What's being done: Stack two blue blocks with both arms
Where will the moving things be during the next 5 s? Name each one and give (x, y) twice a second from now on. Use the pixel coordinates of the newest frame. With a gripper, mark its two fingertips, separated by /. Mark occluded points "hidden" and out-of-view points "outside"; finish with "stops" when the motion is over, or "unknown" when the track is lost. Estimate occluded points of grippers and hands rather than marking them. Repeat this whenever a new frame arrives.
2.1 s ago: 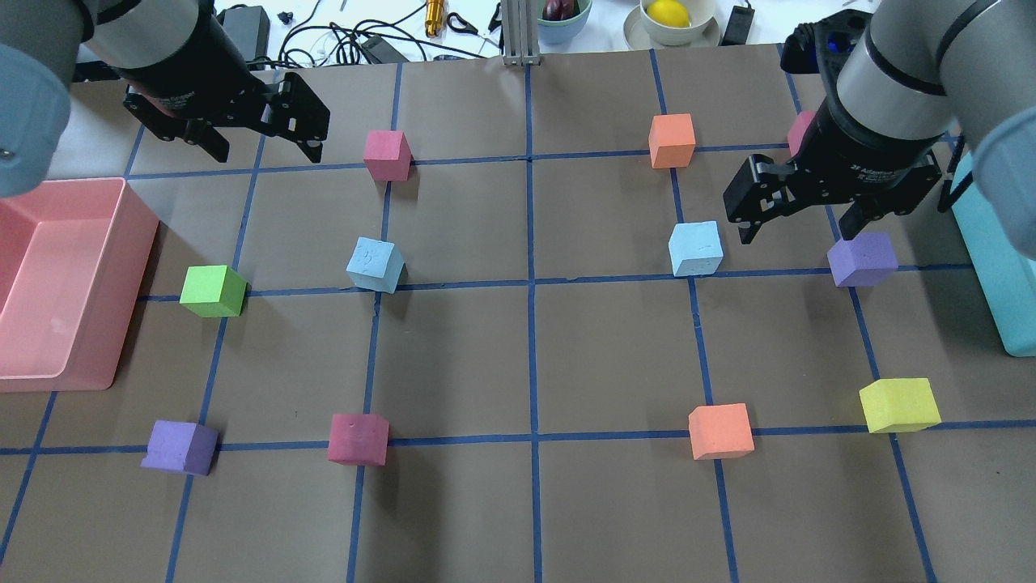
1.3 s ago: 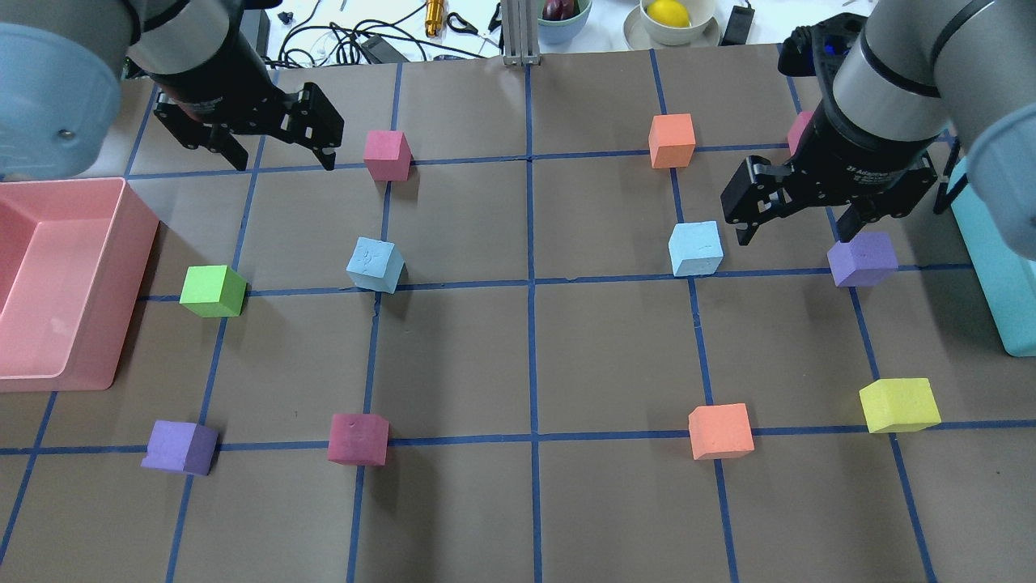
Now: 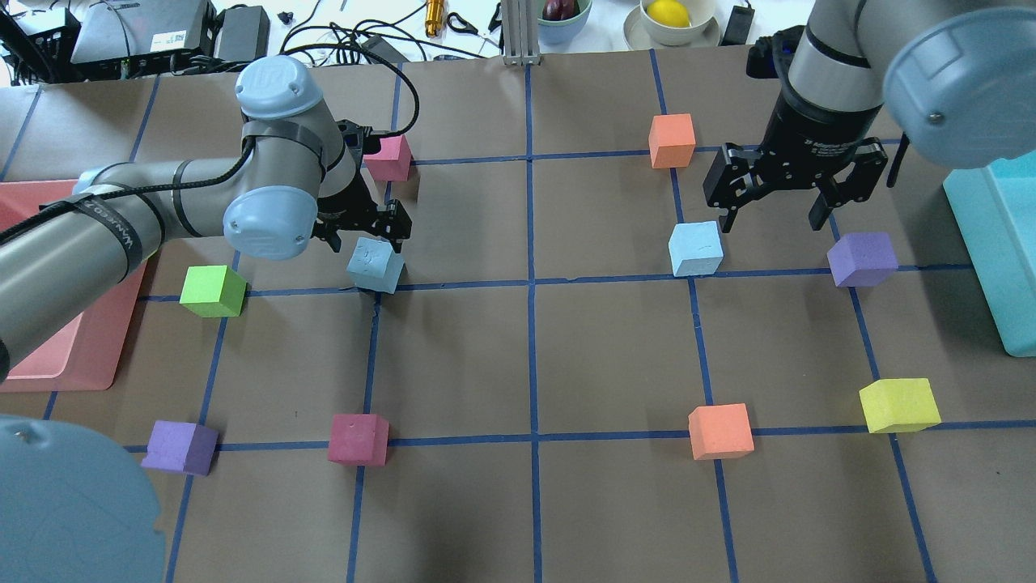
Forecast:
light blue block: (376, 264) (376, 264) (376, 264) (376, 264) (378, 265) (378, 263) (377, 260) (377, 254) (377, 246) (378, 241) (405, 242)
light blue block: (694, 248) (694, 248) (694, 248) (694, 248) (696, 249) (639, 263) (569, 279) (537, 295) stops
robot's left gripper: (342, 248)/(397, 248) (349, 265)/(403, 265) (352, 262)/(405, 265) (355, 266)/(405, 271) (365, 268)/(397, 272) (365, 263)/(395, 267) (363, 261)/(394, 265) (362, 256)/(393, 260) (362, 244)/(394, 249) (366, 243)/(399, 246) (399, 249)/(434, 251)
robot's right gripper: (728, 224)/(810, 222) (696, 185)/(763, 182) (677, 199)/(736, 197) (671, 222)/(727, 221) (679, 231)/(712, 231) (608, 224)/(641, 226) (541, 254)/(570, 257) (524, 276)/(553, 277) (522, 284)/(552, 284) (510, 264)/(567, 264) (583, 211)/(645, 214)

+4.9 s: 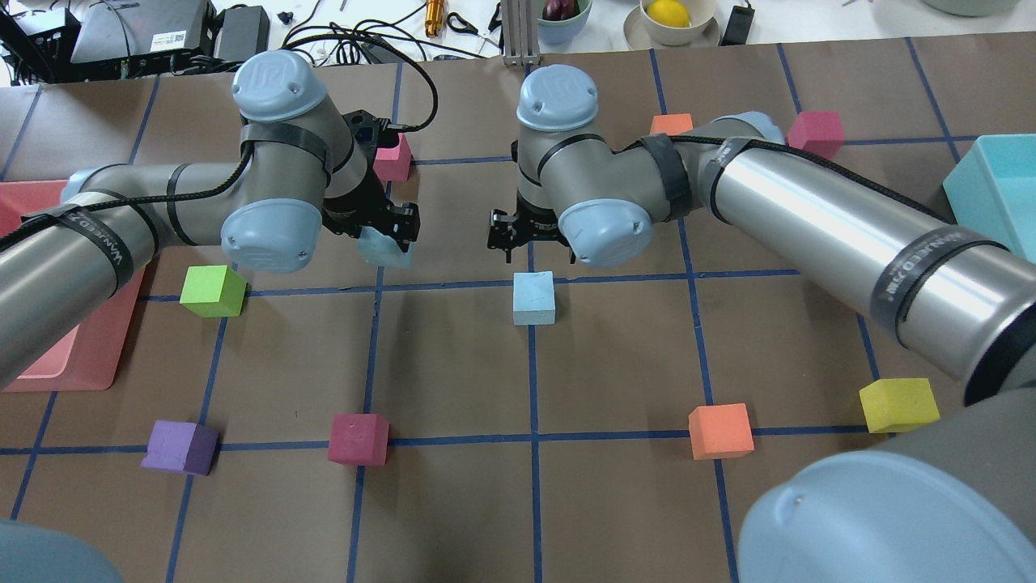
light blue block: (387, 241) (460, 244) (505, 257) (524, 271) (529, 278) stops
robot's left gripper: (390, 247)/(425, 249) (441, 248)/(478, 248) (490, 258)/(528, 255) (507, 273)/(544, 270) (511, 281)/(547, 278) (516, 286)/(552, 283) (513, 286)/(551, 284) (499, 271)/(556, 267) (424, 223)/(490, 220) (312, 196)/(388, 199) (238, 189)/(318, 187)
robot's right gripper: (554, 226)/(614, 229) (651, 204)/(721, 208) (685, 204)/(767, 204) (723, 193)/(807, 196) (735, 187)/(823, 190) (733, 182)/(823, 186) (730, 183)/(822, 187) (728, 184)/(818, 188) (728, 186)/(818, 189) (730, 186)/(820, 188) (735, 190)/(826, 193)

